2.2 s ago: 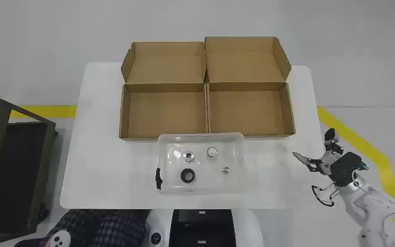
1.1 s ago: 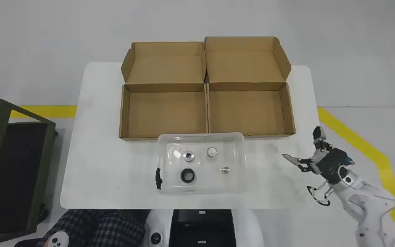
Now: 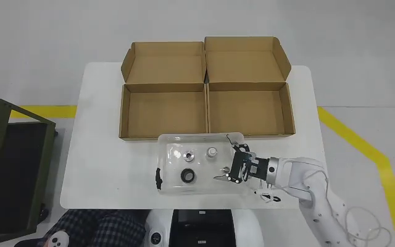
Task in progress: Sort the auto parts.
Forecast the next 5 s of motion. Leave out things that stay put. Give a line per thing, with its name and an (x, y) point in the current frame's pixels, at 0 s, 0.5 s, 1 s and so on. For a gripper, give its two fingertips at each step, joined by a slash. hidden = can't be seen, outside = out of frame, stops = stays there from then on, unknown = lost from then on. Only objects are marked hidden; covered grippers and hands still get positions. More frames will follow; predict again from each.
white spray bottle: (212, 153) (211, 153) (211, 153) (211, 153) (224, 146) (238, 138) (252, 132) (261, 129) (251, 122) (237, 110) (231, 105)
robot's right gripper: (214, 181)/(224, 138) (207, 177)/(217, 137) (206, 167)/(212, 143) (205, 161)/(208, 149) (204, 167)/(206, 153) (217, 155)/(221, 137) (251, 140)/(257, 121) (257, 140)/(263, 120) (245, 128)/(252, 111) (228, 112)/(236, 100) (222, 105)/(230, 97)

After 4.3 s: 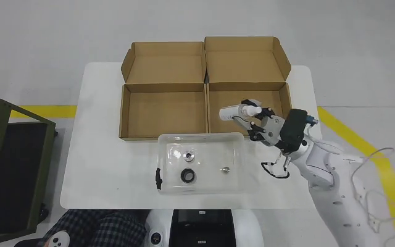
white spray bottle: (239, 112) (233, 107) (227, 103) (225, 104) stops
robot's right gripper: (233, 117)/(241, 104) (224, 106)/(232, 97) (221, 103)/(228, 96) (219, 105)/(227, 98) (215, 113)/(238, 90) (217, 133)/(240, 97) (219, 163)/(238, 121) (220, 178)/(233, 137) (221, 185)/(231, 145) stops

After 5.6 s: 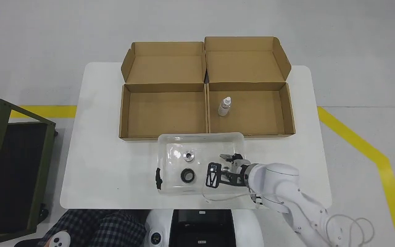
small metal part with yellowish base: (225, 170) (225, 170) (223, 169) (216, 164) (220, 154) (233, 141) (246, 128) (242, 119) (234, 111) (225, 109) (238, 115)
robot's right gripper: (222, 177)/(224, 154) (222, 174)/(224, 161) (220, 170)/(221, 163) (211, 169)/(212, 161) (209, 158)/(210, 150) (227, 143)/(229, 133) (244, 135)/(248, 122) (252, 116)/(257, 103) (232, 117)/(236, 105) (224, 107)/(228, 98) (234, 119)/(237, 112)

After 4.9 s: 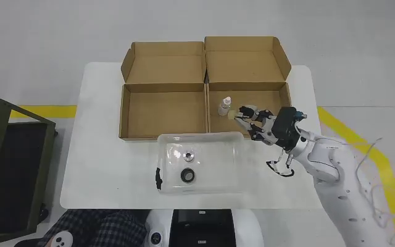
small metal part with yellowish base: (238, 115) (238, 114) (240, 111) (244, 107) (247, 106) (245, 107) hidden (240, 112) stops
robot's right gripper: (235, 118)/(238, 111) (236, 116)/(239, 109) (235, 117)/(239, 110) (242, 106)/(246, 101) (243, 106)/(248, 102) (239, 107)/(244, 103) (237, 109)/(241, 106) (237, 111)/(241, 107) (226, 119)/(248, 99) (225, 135)/(250, 104) (213, 176)/(224, 133)

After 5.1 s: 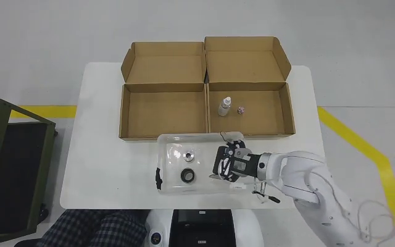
robot's right gripper: (210, 180)/(221, 136) (201, 183)/(211, 138) (200, 185)/(208, 140) (197, 167)/(202, 126) (193, 160)/(199, 120) (193, 160)/(199, 120) (193, 160)/(199, 120) (193, 160)/(199, 120) (193, 160)/(199, 120) (190, 160)/(196, 117) (190, 181)/(188, 135)

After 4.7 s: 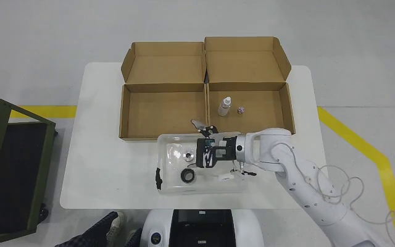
black cylindrical sleeve: (188, 176) (188, 176) (188, 176) (188, 176) (187, 176) (187, 176) (186, 177) (184, 174) (183, 170) (187, 158) (193, 144)
robot's right gripper: (189, 169)/(191, 124) (192, 185)/(188, 140) (197, 187)/(193, 145) (200, 188)/(194, 153) (197, 189)/(191, 162) (192, 192)/(184, 164) (187, 188)/(181, 170) (184, 186)/(178, 167) (183, 182)/(177, 161) (184, 171)/(182, 147) (188, 159)/(189, 132)

